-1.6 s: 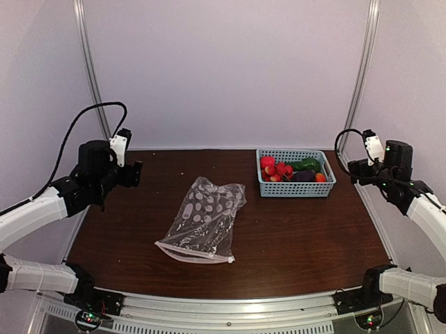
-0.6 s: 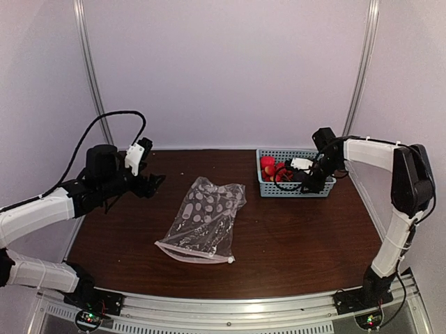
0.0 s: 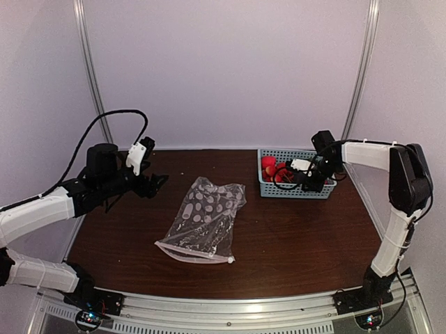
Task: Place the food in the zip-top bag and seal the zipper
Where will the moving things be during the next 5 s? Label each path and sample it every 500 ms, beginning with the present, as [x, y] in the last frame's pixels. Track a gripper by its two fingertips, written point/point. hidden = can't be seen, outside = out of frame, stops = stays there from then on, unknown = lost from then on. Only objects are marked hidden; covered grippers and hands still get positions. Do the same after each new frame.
light blue plastic basket: [297, 175] [304, 187] [309, 196] [311, 198] [314, 202] [316, 216] [310, 211] [303, 203] stops
purple eggplant: [305, 178] [310, 192] [314, 204] [314, 205] [314, 210] [313, 225] [303, 218] [294, 210] stops
red-orange mango: [323, 180] [327, 199] [331, 216] [328, 218] [325, 225] [323, 242] [309, 235] [297, 226] stops
bunch of red lychees: [278, 173] [286, 180] [293, 186] [295, 186] [298, 189] [300, 202] [296, 196] [289, 189] stops
red apple: [268, 162] [283, 169] [295, 175] [299, 176] [305, 179] [310, 191] [309, 187] [304, 182] stops
green cucumber: hidden hidden [322, 192] [324, 195] [327, 201] [329, 216] [322, 212] [314, 207] stops
round green vegetable: hidden hidden [338, 199] [339, 203] [341, 210] [344, 227] [334, 225] [325, 219] stops
robot's left gripper: [151, 165]/[168, 177] [153, 165]/[170, 178] [154, 166]/[170, 179] [154, 166]/[171, 179] [156, 168]/[173, 181] [175, 173]/[190, 192] [178, 183]/[192, 208] [192, 212]/[197, 248] [200, 243]/[197, 255] [201, 244]/[198, 258] [203, 239]/[203, 239]
robot's right gripper: [303, 190]/[305, 185] [304, 205]/[306, 203] [310, 174]/[315, 169] [323, 179]/[327, 175] [334, 188]/[334, 188] [341, 207]/[341, 207] [332, 201]/[332, 201] [323, 191]/[330, 190] [333, 192]/[342, 189] [331, 191]/[339, 187] [330, 191]/[338, 187]

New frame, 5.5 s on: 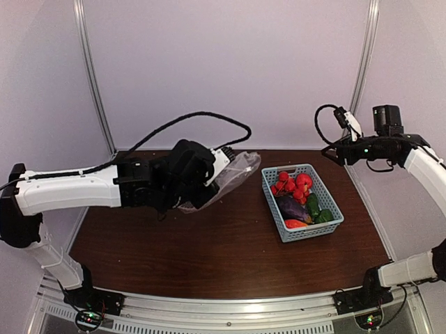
clear dotted zip-top bag: [217, 182] [231, 161] [210, 154] [228, 174] [222, 176] [227, 172] [232, 168] [235, 163] [234, 158] [226, 156] [191, 154]
robot's left gripper: [209, 177]/[209, 177] [215, 148]/[215, 148] [194, 146]/[194, 145] [226, 160]/[227, 159] [228, 156]/[228, 156] [230, 157]/[230, 157] [220, 162]/[240, 160] [226, 159]/[241, 158] [216, 155]/[216, 155] [212, 149]/[212, 149] [180, 136]/[181, 136]
robot's right gripper: [321, 152]/[331, 146] [266, 135]/[273, 129] [235, 148]/[241, 141] [226, 159]/[236, 154] [239, 148]/[249, 143] [238, 158]/[242, 157] [240, 150]/[240, 150] [239, 151]/[239, 151] [259, 145]/[259, 145] [240, 149]/[251, 146] [295, 153]/[307, 142]

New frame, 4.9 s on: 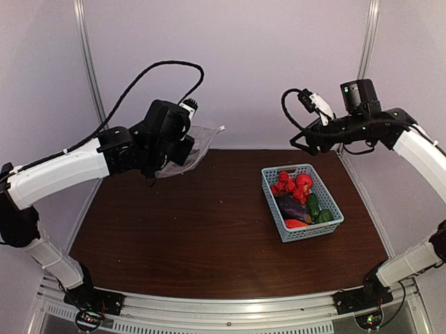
clear dotted zip-top bag: [187, 150] [213, 175] [211, 175] [216, 169] [220, 168] [226, 170] [227, 169] [222, 169] [217, 169] [213, 172] [205, 171]
purple eggplant: [293, 209] [293, 209] [293, 209] [295, 208] [292, 187] [266, 141] [226, 114] [222, 125] [218, 136] [220, 144] [217, 167]
robot's left gripper: [179, 137]/[179, 137] [219, 183]/[219, 183] [213, 175]/[214, 175] [208, 156]/[208, 157] [211, 159]/[211, 159] [221, 160]/[222, 160] [224, 152]/[224, 152] [216, 140]/[216, 139] [210, 145]/[210, 145] [200, 142]/[201, 142] [201, 145]/[201, 145]
robot's right gripper: [290, 143]/[302, 133] [302, 195]/[310, 184] [288, 208]/[296, 195] [282, 216]/[290, 202] [286, 186]/[292, 174] [262, 135]/[265, 117] [219, 116]/[224, 98] [207, 121]/[212, 102] [211, 140]/[219, 120] [214, 145]/[223, 126] [208, 147]/[222, 122]

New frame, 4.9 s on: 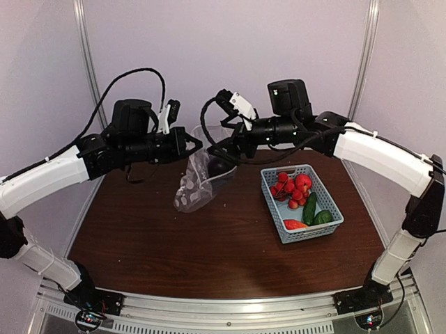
clear dotted zip-top bag: [206, 170] [201, 171] [207, 182] [210, 189] [210, 190] [208, 187] [209, 188] [217, 186] [229, 182] [195, 172] [217, 190]
purple eggplant: [221, 164] [188, 195] [191, 200] [192, 204] [193, 205] [192, 203] [193, 203] [207, 204] [239, 205] [186, 194] [215, 219]
red-orange mango: [295, 225] [295, 225] [295, 225] [295, 225] [295, 225] [297, 225] [298, 199] [249, 153] [222, 145] [229, 158] [227, 198]
robot's left gripper: [201, 145]/[201, 145] [191, 148]/[191, 148] [211, 165]/[211, 165] [214, 178]/[214, 178] [213, 176]/[214, 176] [209, 171]/[209, 171] [211, 172]/[212, 173] [218, 167]/[218, 167] [222, 149]/[222, 149] [211, 138]/[211, 138] [208, 159]/[208, 159]
robot's right gripper: [208, 150]/[222, 125] [237, 139]/[254, 119] [302, 186]/[311, 173] [317, 212]/[318, 198] [293, 227]/[294, 214] [290, 231]/[291, 223] [288, 199]/[290, 190] [238, 152]/[240, 141] [216, 143]/[219, 132] [219, 159]/[223, 147] [219, 153]/[237, 134]

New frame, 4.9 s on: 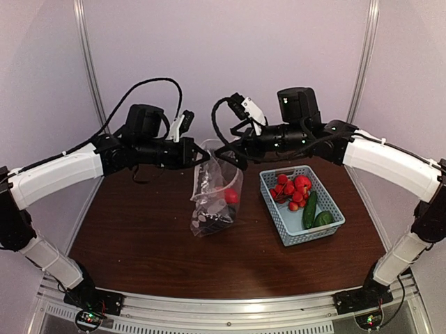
clear dotted zip-top bag: [217, 189] [216, 191] [216, 190] [209, 181] [206, 159] [210, 167] [213, 174] [213, 176] stops
purple eggplant: [215, 219] [214, 219] [212, 218] [204, 210] [206, 182] [206, 191] [207, 196] [208, 198] [204, 200] stops
red-orange mango: [229, 197] [219, 203] [212, 204] [205, 194] [214, 171] [219, 181] [222, 187] [223, 188] [221, 192] stops
robot's left gripper: [209, 157]/[209, 157] [209, 160]/[209, 160] [217, 160]/[217, 160] [213, 138]/[213, 138] [176, 141]/[176, 141] [193, 146]/[193, 146] [202, 150]/[203, 150] [202, 153]/[202, 153] stops
robot's right gripper: [215, 154]/[231, 133] [234, 155]/[253, 147] [236, 159]/[252, 157] [234, 142]/[234, 142] [231, 131]/[231, 131] [245, 135]/[259, 133] [284, 176]/[286, 162] [286, 200]/[283, 187] [281, 202]/[278, 195] [289, 201]/[289, 201] [295, 182]/[295, 182]

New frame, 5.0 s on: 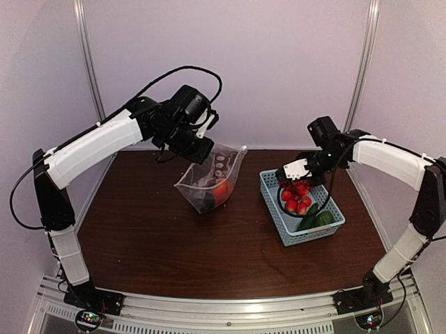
clear dotted zip-top bag: [212, 179] [219, 178] [228, 177] [235, 182] [232, 184] [223, 180] [223, 181] [225, 180] [226, 179] [226, 177] [233, 180]
purple eggplant: [205, 200] [208, 201] [217, 204] [228, 205] [226, 207] [215, 202] [217, 204] [220, 202] [223, 200] [216, 191] [224, 196]
red-orange mango: [220, 191] [221, 189] [230, 190] [243, 191] [240, 193] [224, 188] [220, 189] hidden hidden hidden hidden
bunch of red lychees: [295, 196] [296, 167] [285, 140] [252, 137] [246, 155] [249, 166] [250, 166] [250, 165] [248, 166] [239, 177] [244, 176]
robot's left gripper: [204, 156]/[204, 156] [215, 157]/[215, 157] [227, 152]/[227, 152] [234, 149]/[234, 149] [234, 153]/[234, 153] [232, 149]/[232, 149] [231, 147]/[232, 146] [228, 143]/[228, 143] [230, 144]/[230, 144] [233, 143]/[234, 143] [238, 151]/[238, 151]
robot's right gripper: [295, 179]/[295, 179] [300, 148]/[300, 148] [294, 113]/[294, 113] [263, 108]/[263, 108] [253, 128]/[253, 128] [255, 142]/[255, 142] [254, 140]/[254, 140] [250, 142]/[250, 142] [249, 142]/[249, 142] [240, 157]/[240, 157] [244, 154]/[244, 154]

